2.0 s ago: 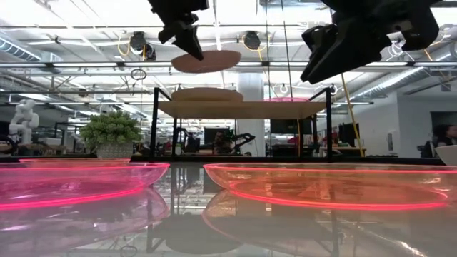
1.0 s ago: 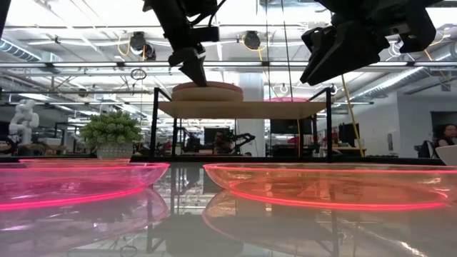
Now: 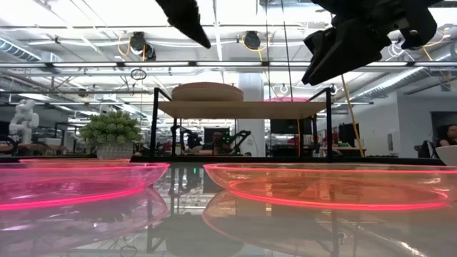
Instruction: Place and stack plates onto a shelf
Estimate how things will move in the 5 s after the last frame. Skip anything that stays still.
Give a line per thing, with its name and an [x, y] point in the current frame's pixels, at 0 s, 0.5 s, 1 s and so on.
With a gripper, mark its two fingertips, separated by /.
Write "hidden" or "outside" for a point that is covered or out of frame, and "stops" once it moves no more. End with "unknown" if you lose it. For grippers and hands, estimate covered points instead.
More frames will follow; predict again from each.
translucent orange plate: [337, 183] [337, 183] [337, 183] [337, 183] [337, 183] [336, 183] [333, 181] [319, 135] [302, 67] [293, 57] [287, 58]
robot's left gripper: [210, 49]/[209, 49] [200, 23]/[190, 13] [195, 41]/[183, 29] [203, 15]/outside outside outside outside outside [193, 13]/outside [193, 26]/[180, 19] [194, 32]/[182, 26]
robot's right gripper: [314, 80]/[308, 81] [338, 23]/[324, 30] [369, 17]/[348, 31] outside/[430, 44] outside/[456, 120] outside outside [400, 96]/[400, 96] [353, 33]/[353, 33] [326, 41]/[326, 41] [308, 40]/[308, 40]

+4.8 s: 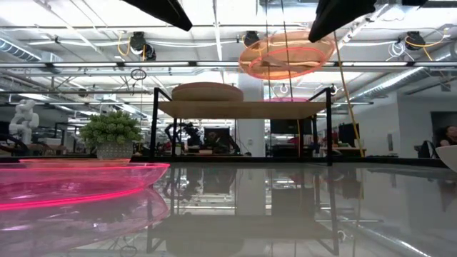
translucent orange plate: [287, 55] [286, 63] [285, 72] [283, 82] [286, 93] [281, 92] [283, 95] [285, 99] stops
robot's left gripper: [192, 28]/[179, 21] [195, 58]/[185, 57] [193, 72]/[185, 71] [193, 72]/[185, 71] [192, 72]/[184, 71] [192, 72]/[184, 71] [192, 72]/[183, 70] [191, 73]/[182, 72] [154, 91]/[135, 86] [64, 104]/[20, 88] outside
robot's right gripper: [313, 41]/[313, 41] [302, 41]/[302, 41] [295, 58]/[295, 58] [292, 74]/[292, 74] [292, 84]/[292, 84] [288, 82]/[288, 82] [289, 84]/[289, 83] [285, 77]/[284, 75] [289, 42]/[286, 43] [308, 36]/[302, 39] [327, 35]/[318, 39]

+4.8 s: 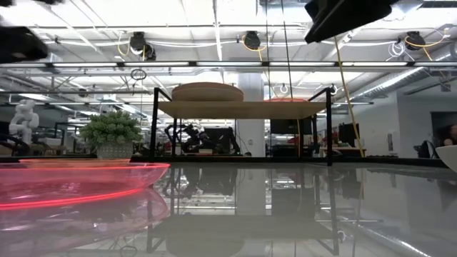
pale pink plate: hidden hidden hidden hidden [1, 153] [3, 109] [40, 55] [118, 38] [181, 41] [208, 59] [206, 73]
robot's left gripper: outside outside outside outside outside outside outside [99, 26]/[98, 26] [169, 36]/[169, 36] [193, 57]/[193, 57] [194, 73]/[194, 73]
robot's right gripper: [318, 39]/[310, 42] [331, 29]/[322, 33] [331, 30]/[322, 34] [334, 34]/[324, 37] [334, 34]/[325, 37] [334, 33]/[324, 37] [334, 31]/[324, 35] [342, 28]/[332, 32] [347, 8]/[337, 13] [345, 10]/[335, 13] [338, 15]/[329, 16]

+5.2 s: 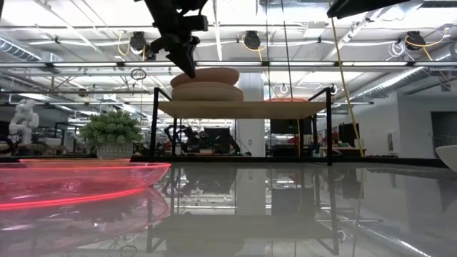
pale pink plate: [205, 79] [209, 79] [209, 80] [209, 85] stops
robot's left gripper: [194, 78]/[193, 78] [201, 76]/[201, 76] [201, 76]/[201, 77] [202, 76]/[200, 77] [207, 64]/[205, 64] [183, 42]/[179, 36] [162, 43]/[153, 35] [109, 31]/[88, 15] [19, 61]/outside outside outside
robot's right gripper: [339, 16]/[330, 17] [339, 17]/[330, 18] [340, 18]/[331, 19] [340, 17]/[331, 19] [340, 17]/[331, 18] [335, 11]/[326, 13] [306, 14]/[296, 19] [252, 34]/[243, 37] [210, 102]/[197, 98] [209, 177]/[187, 157] [207, 192]/[188, 174]

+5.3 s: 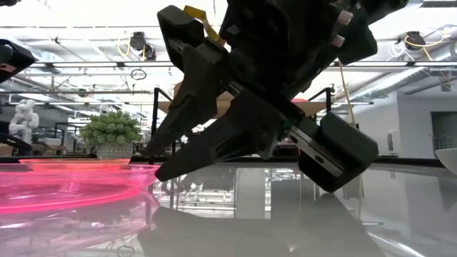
translucent magenta plate: [46, 186] [49, 186] [33, 184] [29, 183] [29, 183] [40, 185] [56, 183] [85, 165] [115, 147] [165, 98] [236, 19]
robot's left gripper: outside outside outside outside outside outside outside outside [13, 113]/outside [62, 87]/[34, 79] [108, 88]/[103, 86]
robot's right gripper: [196, 183]/[184, 171] [203, 192]/[192, 182] [197, 213]/[195, 212] [204, 219]/[198, 214] [202, 216]/[187, 202] [209, 214]/[194, 200] [225, 227]/[202, 207] [219, 221]/[217, 219] [220, 170]/[220, 170] [245, 73]/[245, 73] [276, 19]/[276, 19]

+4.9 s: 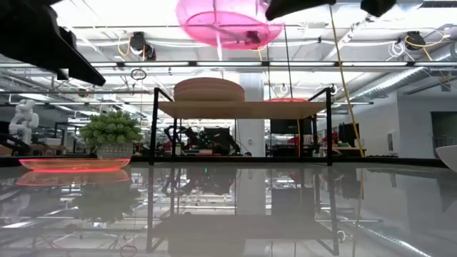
translucent magenta plate: [230, 21] [252, 32] [266, 56] [275, 78] [279, 90] [281, 93] [282, 97] [283, 101] stops
robot's left gripper: [104, 83]/[98, 81] [121, 96]/[118, 97] [137, 92]/[135, 93] [138, 92]/[135, 93] [145, 95]/[142, 95] [148, 94]/[146, 95] [148, 95]/[144, 95] [152, 89]/[149, 89] [156, 81]/[153, 79] [148, 75]/[144, 71] [145, 58]/[138, 51]
robot's right gripper: [272, 22]/[272, 22] [276, 22]/[276, 22] [279, 48]/[279, 48] [287, 71]/[287, 71] [289, 83]/[289, 83] [290, 84]/[290, 83] [291, 84]/[289, 82] [295, 60]/[293, 58] [319, 34]/[314, 36] [377, 2]/[364, 10] outside

